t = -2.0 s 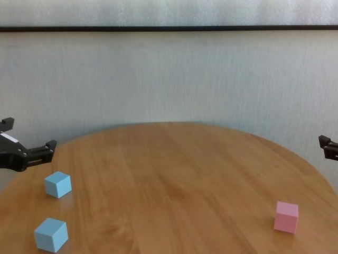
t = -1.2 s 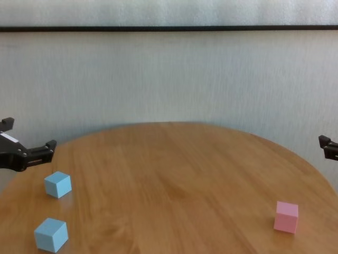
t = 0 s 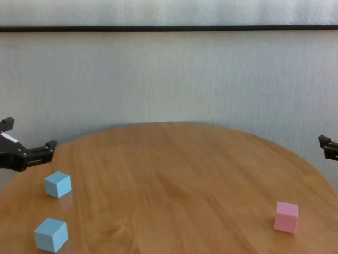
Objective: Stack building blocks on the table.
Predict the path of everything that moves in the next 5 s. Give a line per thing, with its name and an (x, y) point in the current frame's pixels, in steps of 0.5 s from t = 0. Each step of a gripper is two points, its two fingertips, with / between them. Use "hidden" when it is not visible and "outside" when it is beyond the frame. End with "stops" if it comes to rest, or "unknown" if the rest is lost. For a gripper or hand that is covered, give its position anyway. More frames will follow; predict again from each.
robot's left gripper: (14, 118)/(54, 139) (14, 118)/(54, 139) (14, 124)/(54, 142) (17, 146)/(56, 156) (28, 172)/(66, 179) (36, 190)/(74, 201) (36, 201)/(72, 215) (39, 205)/(75, 221) (44, 211)/(78, 228) (45, 216)/(79, 233) (44, 215)/(78, 232)

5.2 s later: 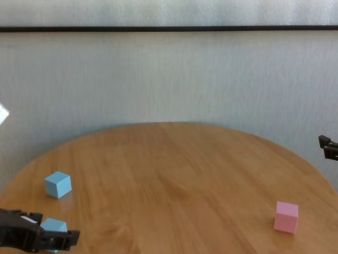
light blue cube: (51, 235) (51, 235) (51, 235) (51, 235) (50, 233) (77, 215) (111, 194) (129, 199) (146, 203) (157, 205) (163, 206)
robot's left gripper: (44, 216)/(78, 232) (41, 217)/(74, 235) (39, 216)/(72, 235) (44, 218)/(69, 232) (50, 219)/(65, 228) (72, 202)/(84, 211) (118, 183)/(128, 194) (146, 183)/(155, 195) (157, 190)/(165, 201) (166, 194)/(173, 206) (169, 194)/(177, 205)

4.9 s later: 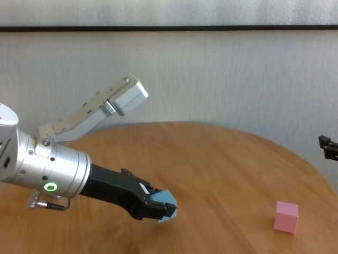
light blue cube: (163, 206) (163, 206) (163, 210) (162, 214) stops
robot's left gripper: (169, 194)/(177, 205) (169, 194)/(177, 206) (167, 191)/(180, 209) (163, 159)/(184, 182) (130, 110)/(159, 131) (108, 102)/(138, 122) stops
robot's right gripper: (317, 142)/outside (317, 142)/outside (317, 142)/outside (317, 142)/outside (317, 142)/outside (317, 142)/outside (307, 145)/outside (291, 164)/(321, 141) (282, 191)/(307, 166) (276, 208)/(298, 183) (271, 220)/(293, 195)

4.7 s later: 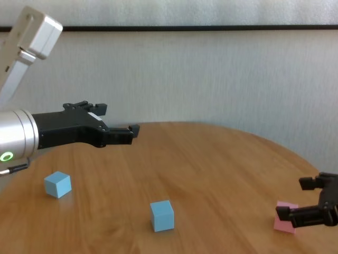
pink cube: (286, 217) (286, 217) (286, 217) (286, 217) (287, 217) (287, 217) (278, 215) (253, 202) (209, 185) (178, 189) (165, 193)
robot's right gripper: (274, 214)/(295, 189) (270, 222)/(292, 198) (269, 226)/(290, 202) (268, 227)/(289, 203) (269, 225)/(286, 205) (271, 218)/(282, 206) (262, 208)/(271, 200) (232, 194)/(241, 186) (188, 184)/(197, 175) (161, 188)/(170, 178) (149, 192)/(158, 181)

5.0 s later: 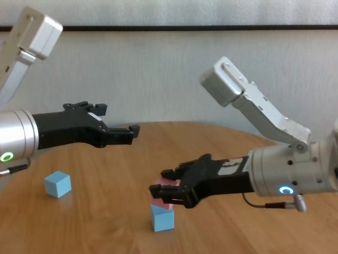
robot's right gripper: (149, 192)/(158, 181) (146, 192)/(155, 181) (146, 193)/(154, 183) (144, 196)/(153, 186) (144, 198)/(153, 188) (143, 198)/(153, 187) (140, 199)/(157, 180) (152, 175)/(176, 154) (188, 142)/(216, 121) (214, 120)/(246, 97) (222, 114)/(255, 92)

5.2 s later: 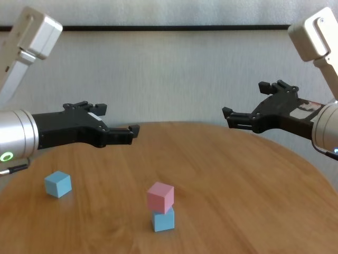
robot's left gripper: (108, 106)/(138, 126) (100, 118)/(130, 135) (86, 134)/(115, 150) (73, 152)/(102, 168) (62, 162)/(91, 178) (55, 163)/(84, 179) (50, 163)/(79, 179) (50, 165)/(78, 179) (48, 167)/(76, 180) (47, 170)/(75, 183) (50, 173)/(77, 185)

